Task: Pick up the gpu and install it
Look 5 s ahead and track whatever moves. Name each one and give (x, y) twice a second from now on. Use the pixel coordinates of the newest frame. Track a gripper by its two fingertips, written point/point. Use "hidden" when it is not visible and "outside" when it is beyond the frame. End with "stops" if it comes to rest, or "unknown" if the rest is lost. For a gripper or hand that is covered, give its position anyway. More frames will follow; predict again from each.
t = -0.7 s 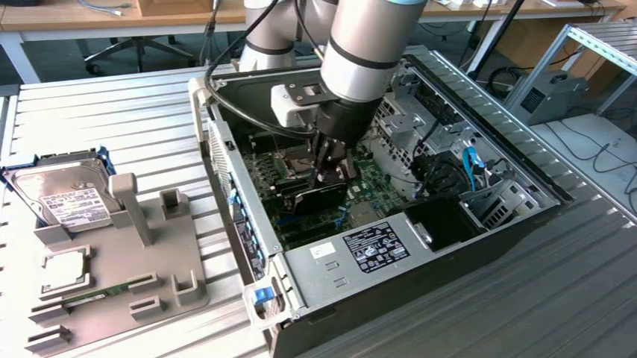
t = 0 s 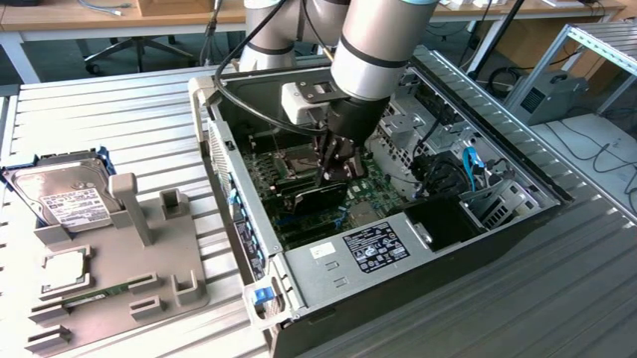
gripper: (373, 182)/(373, 183) (373, 182)/(373, 183) (366, 184)/(366, 185) (360, 187)/(360, 188) (352, 190)/(352, 190) (347, 191)/(348, 192) (346, 193)/(346, 193) (346, 194)/(346, 194) (347, 191)/(347, 192) (348, 187)/(348, 188) (355, 186)/(355, 187)

